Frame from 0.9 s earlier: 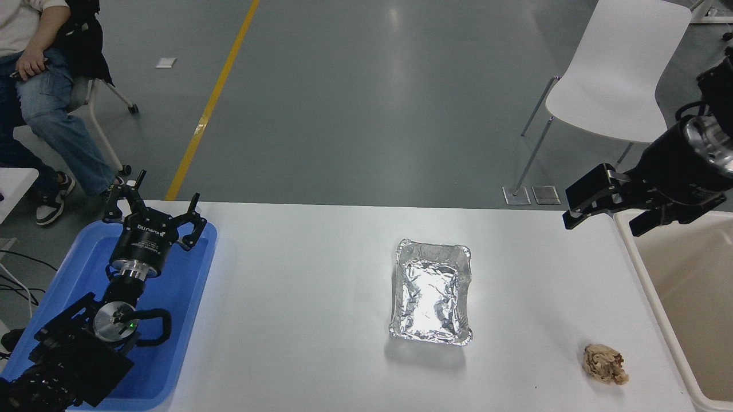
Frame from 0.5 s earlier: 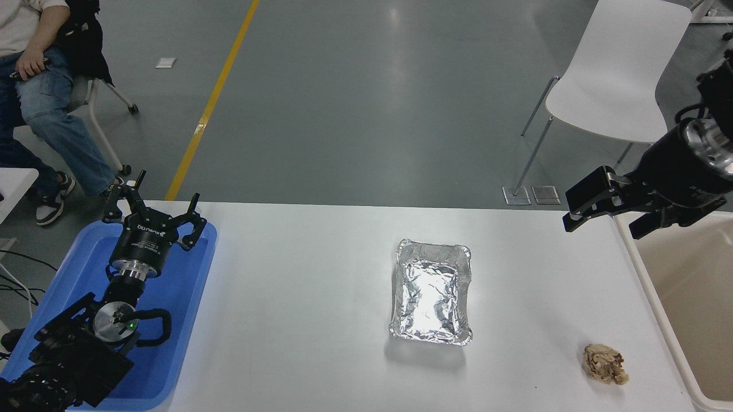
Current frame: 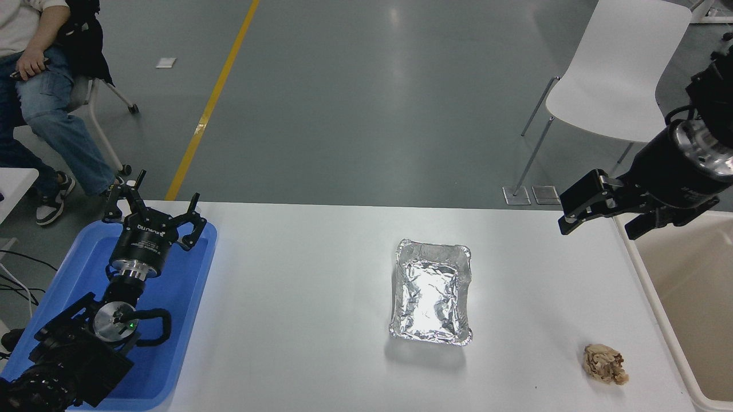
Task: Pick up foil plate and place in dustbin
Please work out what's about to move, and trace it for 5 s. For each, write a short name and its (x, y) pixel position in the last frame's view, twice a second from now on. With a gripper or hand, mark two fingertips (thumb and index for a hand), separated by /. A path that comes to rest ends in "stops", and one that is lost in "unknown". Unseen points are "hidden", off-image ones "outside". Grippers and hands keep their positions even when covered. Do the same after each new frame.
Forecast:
aluminium foil tray: (432, 293) (432, 293) (432, 293) (432, 293) (432, 293) (432, 293) (432, 293) (432, 293) (435, 293) (441, 288) (480, 245)
seated person's hand: (46, 62)/(38, 73) (46, 62)/(38, 73) (46, 62)/(38, 73) (45, 62)/(37, 73) (46, 62)/(38, 73) (46, 62)/(38, 73) (46, 62)/(38, 73) (46, 62)/(38, 73) (32, 44)/(25, 55) (27, 39)/(22, 51) (23, 16)/(17, 25)
robot's right gripper: (569, 230)/(631, 234) (567, 229)/(629, 233) (561, 226)/(622, 232) (530, 234)/(585, 240) (472, 256)/(518, 257) (450, 282)/(493, 285) (455, 289)/(492, 293) (456, 299)/(483, 302) (464, 305)/(466, 305) (470, 292)/(470, 292) (511, 249)/(511, 249)

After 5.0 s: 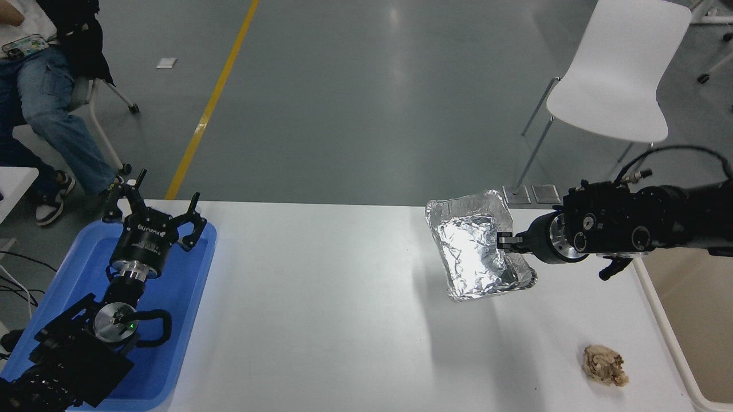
aluminium foil tray: (479, 246) (518, 187) (543, 142) (596, 142) (719, 186) (732, 243) (732, 270) (722, 282) hidden hidden hidden
robot's right gripper: (510, 250)/(510, 250) (559, 185)/(559, 185) (583, 143)/(583, 143) (645, 148)/(645, 148) outside outside outside outside outside (680, 178)/(729, 203) (591, 157)/(642, 169)

